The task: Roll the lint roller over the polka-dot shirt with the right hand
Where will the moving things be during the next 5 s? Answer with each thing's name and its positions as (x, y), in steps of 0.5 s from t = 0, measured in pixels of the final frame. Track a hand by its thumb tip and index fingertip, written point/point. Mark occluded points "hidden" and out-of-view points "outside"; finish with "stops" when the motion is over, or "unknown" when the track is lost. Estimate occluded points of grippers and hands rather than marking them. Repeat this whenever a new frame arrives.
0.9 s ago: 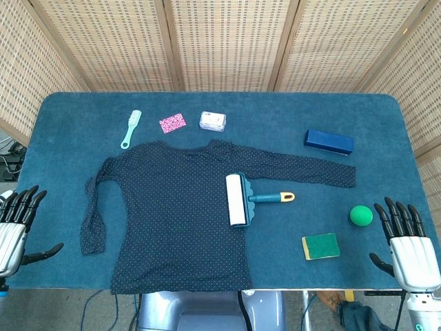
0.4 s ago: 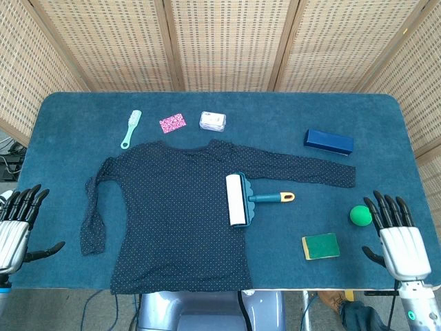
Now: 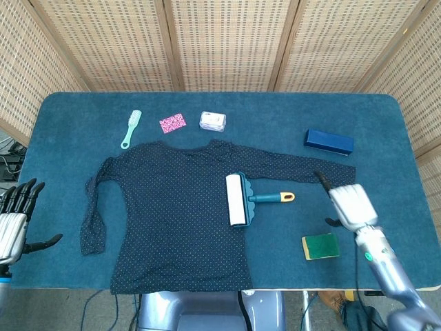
teal lint roller with white roll: (249, 199) (249, 199) (249, 199) (249, 199) (249, 199) (248, 195) (245, 185) (243, 184) (235, 192) (209, 213) (201, 220)
left robot hand: (62, 235)/(45, 183) (59, 230)/(40, 178) (59, 228)/(39, 177) stops
right robot hand: (326, 220)/(316, 172) (278, 208)/(267, 174) (270, 208)/(258, 181) (268, 208)/(257, 186) (265, 208)/(254, 192) (265, 202)/(252, 189) (261, 187)/(245, 179) (257, 181)/(241, 177) (249, 184)/(234, 184) (223, 203)/(209, 205) (214, 208)/(201, 211)

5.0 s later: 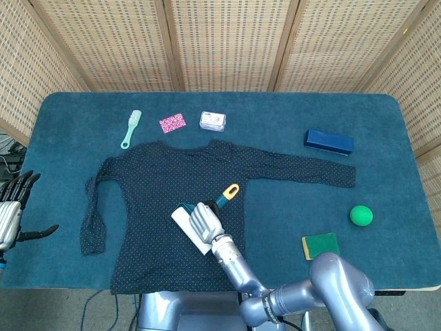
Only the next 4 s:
teal lint roller with white roll: (201, 220) (231, 197) (237, 190) (213, 208) (209, 212) (231, 198) (254, 186) stops
left robot hand: (59, 226)/(40, 174) (59, 226)/(41, 174) (60, 226)/(42, 174) (60, 226)/(43, 174) (61, 226)/(43, 174) (62, 226)/(45, 175) (63, 226)/(48, 176) (63, 229)/(47, 177) (62, 235)/(45, 181)
right robot hand: (214, 208)/(201, 211) (242, 187)/(230, 187) (247, 182)/(236, 180) (223, 198)/(213, 199) (218, 203)/(208, 204) (240, 189)/(230, 189) (265, 177)/(253, 175) (279, 173)/(245, 160) (295, 192)/(282, 164)

